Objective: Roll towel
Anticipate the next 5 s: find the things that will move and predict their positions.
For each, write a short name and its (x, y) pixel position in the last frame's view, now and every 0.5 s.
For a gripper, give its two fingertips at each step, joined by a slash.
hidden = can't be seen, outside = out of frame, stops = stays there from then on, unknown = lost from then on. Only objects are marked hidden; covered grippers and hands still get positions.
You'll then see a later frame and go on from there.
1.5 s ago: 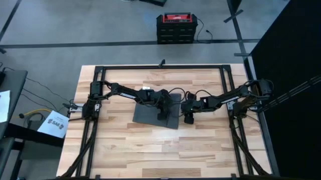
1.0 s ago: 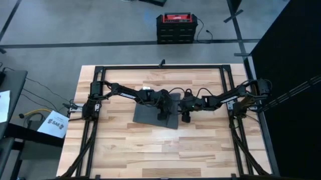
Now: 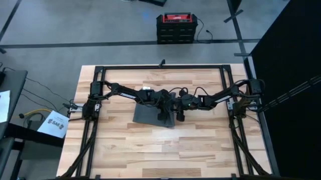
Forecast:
left gripper: (169, 112)/(170, 104) (165, 112)/(166, 103) (160, 111)/(161, 103) (166, 114)/(166, 106) (167, 116)/(164, 108) (163, 117)/(160, 110) (161, 118)/(158, 111) stops
right gripper: (170, 111)/(171, 105) (168, 111)/(169, 106) (167, 110)/(167, 107) (167, 110)/(167, 107) (167, 110)/(167, 107) (167, 110)/(167, 107) (168, 111)/(168, 106) (168, 109)/(169, 104) (167, 105)/(168, 100) (167, 101)/(168, 96) (168, 99)/(170, 92)

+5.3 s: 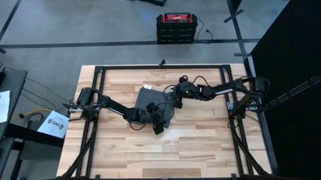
right gripper: (170, 98)/(171, 89) (169, 109)/(170, 101) (168, 120)/(169, 112) (167, 123)/(168, 115) (165, 126)/(168, 118) (165, 125)/(167, 118) (165, 125)/(167, 118) (165, 125)/(167, 118) (165, 125)/(167, 118) (164, 124)/(166, 120) (164, 124)/(165, 121)

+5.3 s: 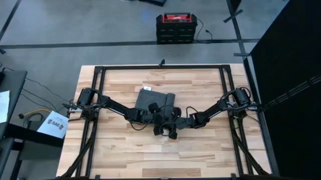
left gripper: (161, 120)/(159, 112) (161, 106)/(160, 98) (159, 99)/(160, 92) (161, 103)/(163, 97) (162, 107)/(166, 101) (164, 108)/(168, 103) (164, 105)/(168, 100) (165, 105)/(169, 101) (166, 97)/(169, 93) (168, 94)/(170, 88) (167, 95)/(169, 91)

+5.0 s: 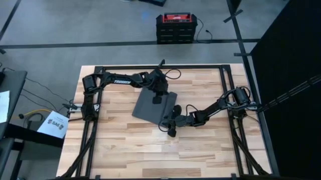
dark gray towel: (155, 107) (155, 107) (155, 107) (155, 107) (155, 107) (156, 107) (156, 107) (156, 108) (156, 110) (156, 114) (155, 116)
left gripper: (167, 95)/(169, 91) (170, 96)/(171, 93) (173, 97)/(174, 95) (173, 99)/(174, 98) (171, 103)/(172, 101) (170, 108)/(171, 107) (170, 112)/(171, 111) (170, 114)/(171, 113) (170, 118)/(171, 117) (167, 124)/(169, 123) (166, 128)/(168, 127)
right gripper: (162, 123)/(163, 120) (162, 123)/(163, 119) (162, 123)/(164, 118) (162, 124)/(164, 118) (162, 124)/(164, 118) (162, 124)/(165, 118) (166, 119)/(169, 112) (173, 108)/(175, 101) (178, 99)/(179, 93) (178, 106)/(178, 100) (176, 111)/(175, 105)

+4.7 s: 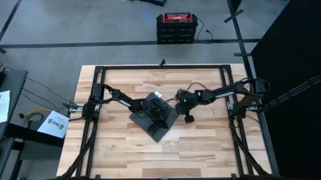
right gripper: (177, 113)/(176, 106) (175, 109)/(174, 103) (175, 110)/(174, 103) (176, 110)/(174, 102) (176, 113)/(174, 104) (178, 115)/(175, 106) (178, 116)/(175, 107) (177, 118)/(175, 109) (180, 118)/(177, 110) stops

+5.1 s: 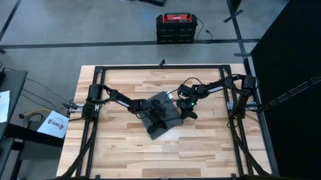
right gripper: (181, 119)/(178, 111) (186, 122)/(184, 112) (183, 116)/(181, 107) (177, 116)/(176, 109) (176, 116)/(175, 109) (178, 116)/(176, 109) (178, 115)/(177, 109) (179, 113)/(177, 106) (179, 112)/(177, 105) (178, 117)/(176, 112) (178, 117)/(176, 112)

